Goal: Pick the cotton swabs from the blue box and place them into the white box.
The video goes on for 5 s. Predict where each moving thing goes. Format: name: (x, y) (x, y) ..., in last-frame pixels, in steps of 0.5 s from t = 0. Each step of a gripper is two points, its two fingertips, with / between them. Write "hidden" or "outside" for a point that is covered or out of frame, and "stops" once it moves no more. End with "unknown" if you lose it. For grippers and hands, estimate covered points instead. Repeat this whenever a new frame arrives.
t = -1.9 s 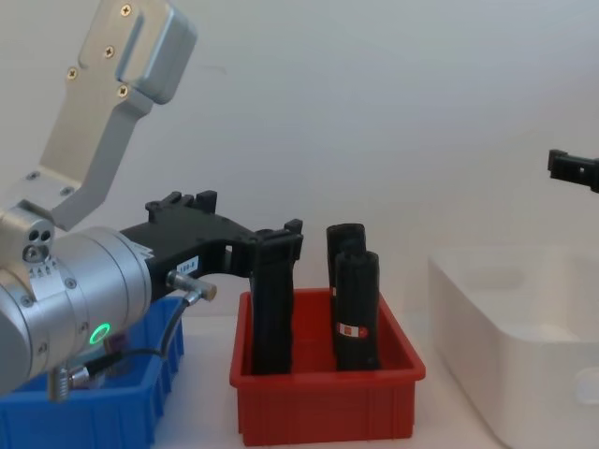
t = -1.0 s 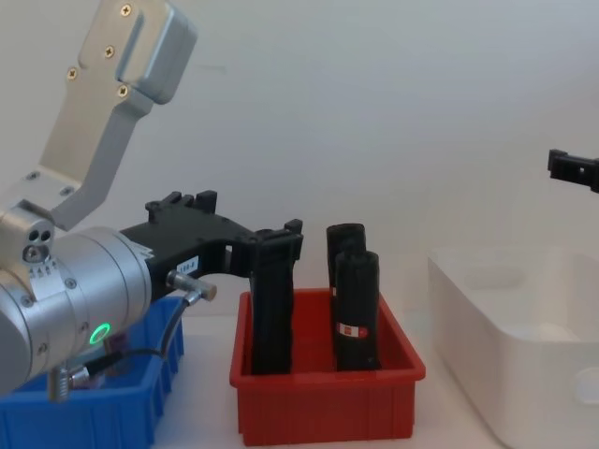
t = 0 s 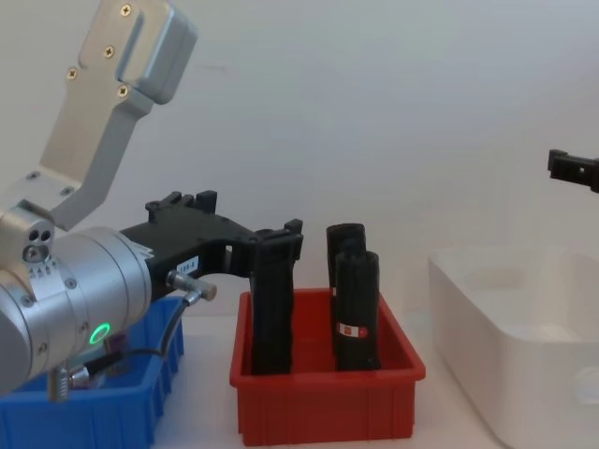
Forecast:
cotton swab jar with blue lid: (80, 374) (80, 374) (80, 374) (80, 374) (80, 374) (80, 374) (81, 370) (84, 362) (104, 325) (135, 268) (179, 226)
left gripper: (295, 228)/(208, 199) (266, 235)/(180, 208) (205, 260)/(127, 240) (162, 285)/(86, 269) (133, 312)/(60, 297) (119, 335)/(46, 320) (113, 339)/(48, 326) (110, 333)/(57, 323) (128, 293)/(79, 283) (159, 232)/(111, 219) (201, 184)/(155, 170)

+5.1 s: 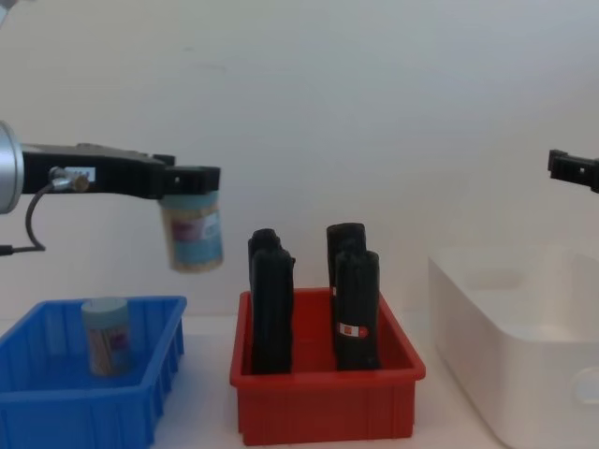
cotton swab jar with blue lid: (192, 223) (250, 218) (281, 215) (295, 213) (297, 213) (298, 213) (298, 213) (278, 210) (266, 208) stops
left gripper: (212, 179)/(168, 165) (270, 166)/(228, 155) (301, 159)/(261, 149) (314, 156)/(275, 147) stops
right gripper: (555, 160)/(597, 143) (555, 160)/(597, 143) (538, 159)/(593, 142) (509, 156)/(582, 140) (455, 163)/(519, 139) (394, 190)/(448, 156) (343, 220)/(393, 182) (312, 228)/(359, 188) (294, 231)/(337, 191) (288, 234)/(328, 195) (297, 235)/(341, 206)

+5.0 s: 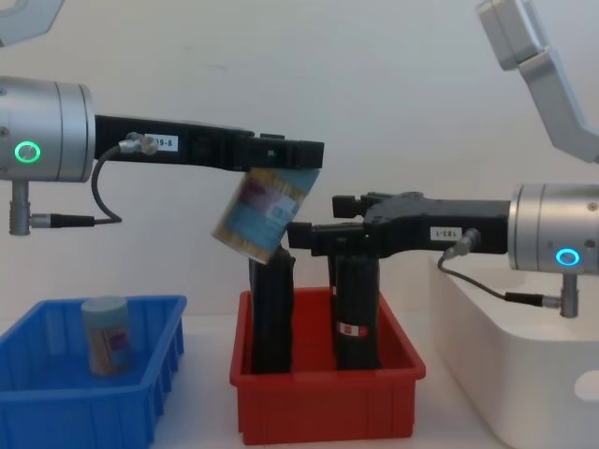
cotton swab jar with blue lid: (265, 208) (263, 206) (263, 206) (264, 206) (264, 207) (264, 207) (265, 207) (275, 211) (286, 212) (289, 213) (292, 213)
right gripper: (297, 235)/(341, 206) (297, 224)/(343, 207) (298, 226)/(342, 210) (299, 228)/(341, 212) (299, 230)/(340, 215) (279, 226)/(323, 214) (259, 222)/(307, 213) (257, 223)/(301, 215) (261, 222)/(294, 215) stops

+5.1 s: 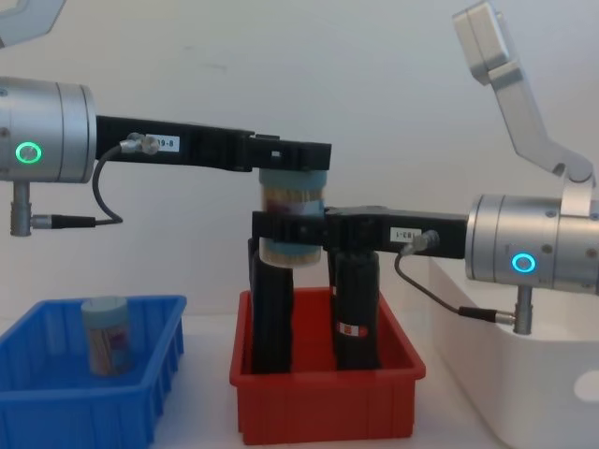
cotton swab jar with blue lid: (293, 213) (310, 245) (361, 239) (430, 217) (505, 205) (573, 226) (596, 282) hidden hidden hidden hidden
left gripper: (322, 156)/(272, 147) (324, 157)/(270, 147) (324, 157)/(270, 147) (324, 157)/(270, 147) (324, 157)/(270, 147) (324, 157)/(270, 147) (324, 157)/(270, 147) (324, 157)/(270, 147) (324, 157)/(270, 147) (324, 157)/(270, 147) (321, 175)/(261, 159)
right gripper: (261, 224)/(294, 217) (278, 230)/(311, 223) (331, 223)/(362, 219) (400, 202)/(433, 201) (475, 190)/(508, 189) (543, 213)/(577, 210) (581, 251)/(597, 247) (582, 259)/(597, 251) (587, 230)/(597, 221) outside outside

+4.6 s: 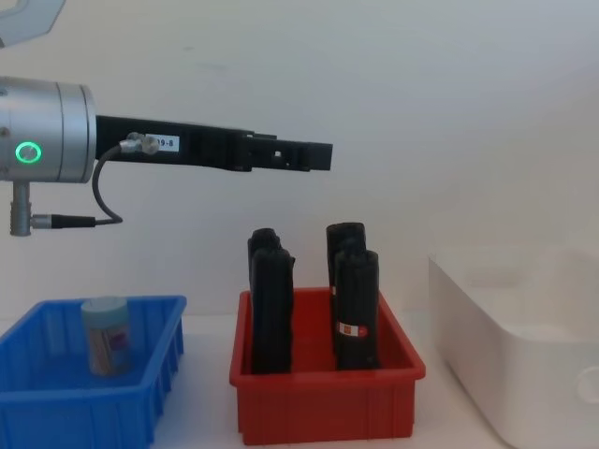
left gripper: (324, 157)/(270, 147) (320, 179)/(259, 162) (317, 201)/(249, 178) (312, 219)/(237, 191) (302, 225)/(219, 196) (296, 228)/(210, 199) stops
right gripper: outside outside outside (545, 234)/(597, 219) (523, 246)/(597, 231) (518, 249)/(597, 234) (518, 249)/(597, 234) (496, 253)/(576, 236) (455, 257)/(530, 238) (398, 265)/(463, 242) (357, 279)/(416, 252)

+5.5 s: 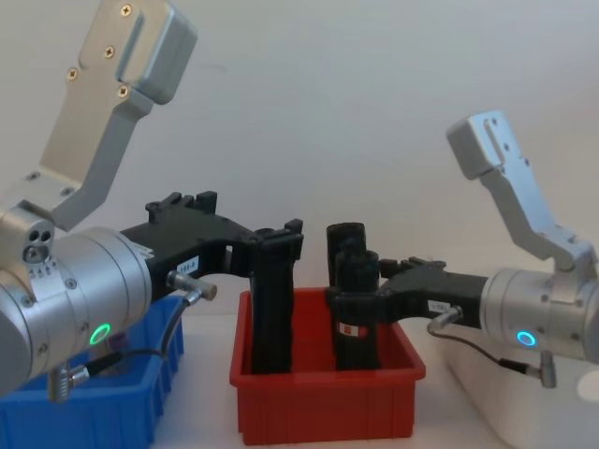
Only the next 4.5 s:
black garbage bag roll with red label: (357, 320) (349, 321) (349, 299) (371, 228) (422, 217) (480, 221) (538, 225) (534, 268) (531, 310) (528, 344)
right gripper: (331, 297)/(384, 268) (322, 298)/(359, 275) (330, 275)/(362, 255) (356, 197)/(388, 181) (407, 182)/(440, 167) (465, 183)/(498, 169) (522, 183)/(557, 170) (516, 186)/(566, 171) (509, 189)/(574, 172) (504, 191)/(581, 173)

